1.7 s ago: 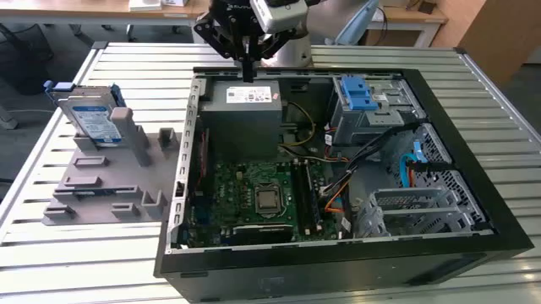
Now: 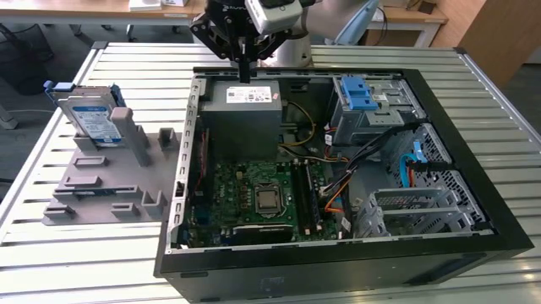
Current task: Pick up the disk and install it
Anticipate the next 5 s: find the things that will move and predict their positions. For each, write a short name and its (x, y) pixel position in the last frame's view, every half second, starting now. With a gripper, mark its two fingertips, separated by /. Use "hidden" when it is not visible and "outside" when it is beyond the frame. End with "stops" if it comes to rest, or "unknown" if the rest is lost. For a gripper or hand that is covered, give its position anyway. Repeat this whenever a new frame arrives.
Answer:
gripper: (243, 82)/(248, 82) (241, 82)/(246, 82) (239, 82)/(244, 82) (237, 82)/(242, 82) (235, 82)/(240, 82) (233, 83)/(238, 83) (232, 83)/(237, 83) stops

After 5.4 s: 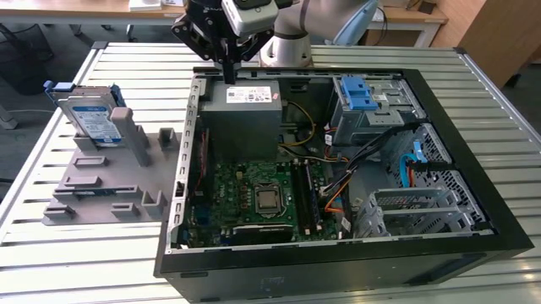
gripper: (227, 83)/(232, 83) (226, 83)/(231, 83) (225, 83)/(230, 83) (225, 84)/(230, 84) (224, 84)/(229, 84) (223, 84)/(228, 84) (221, 84)/(226, 84) (218, 84)/(224, 84) (216, 84)/(221, 84) (213, 84)/(218, 84) (211, 84)/(216, 84)

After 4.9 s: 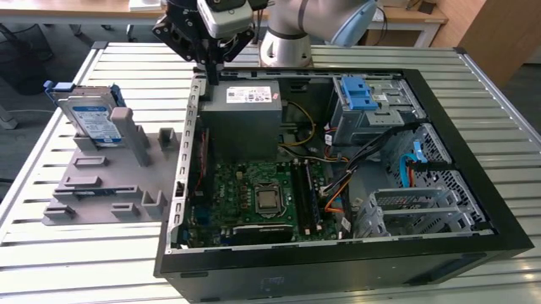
gripper: (211, 84)/(216, 84) (211, 84)/(216, 84) (209, 84)/(214, 84) (205, 84)/(210, 84) (202, 84)/(207, 84) (199, 84)/(204, 84) (195, 84)/(201, 84) (192, 83)/(198, 83) (190, 83)/(195, 83) (187, 82)/(192, 82) (184, 82)/(190, 82)

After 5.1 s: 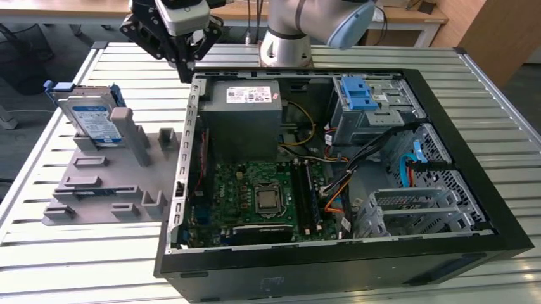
gripper: (183, 82)/(189, 82) (181, 82)/(187, 82) (179, 81)/(184, 81) (176, 81)/(182, 81) (173, 81)/(179, 81) (167, 81)/(172, 81) (162, 81)/(167, 81) (158, 81)/(163, 81) (155, 81)/(160, 81) (152, 80)/(157, 80) (148, 80)/(154, 80)

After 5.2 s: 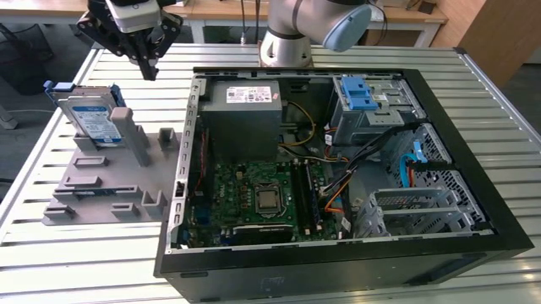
gripper: (147, 79)/(153, 79) (146, 79)/(152, 79) (145, 79)/(151, 79) (144, 79)/(149, 79) (143, 79)/(149, 79) (142, 79)/(148, 79) (141, 79)/(147, 79) (140, 79)/(146, 79) stops

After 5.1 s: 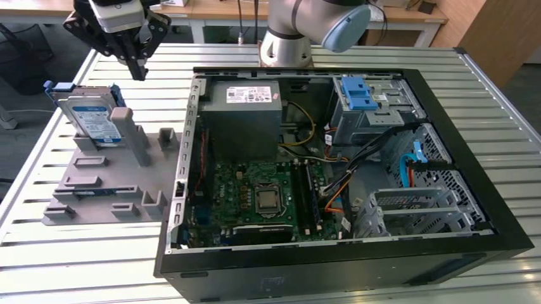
gripper: (136, 79)/(142, 79) (134, 79)/(140, 79) (133, 79)/(138, 79) (131, 79)/(136, 79) (129, 79)/(134, 79) (128, 79)/(133, 79) (126, 79)/(131, 79) (124, 79)/(129, 79) (119, 78)/(125, 78) (115, 77)/(120, 77) (111, 75)/(116, 75)

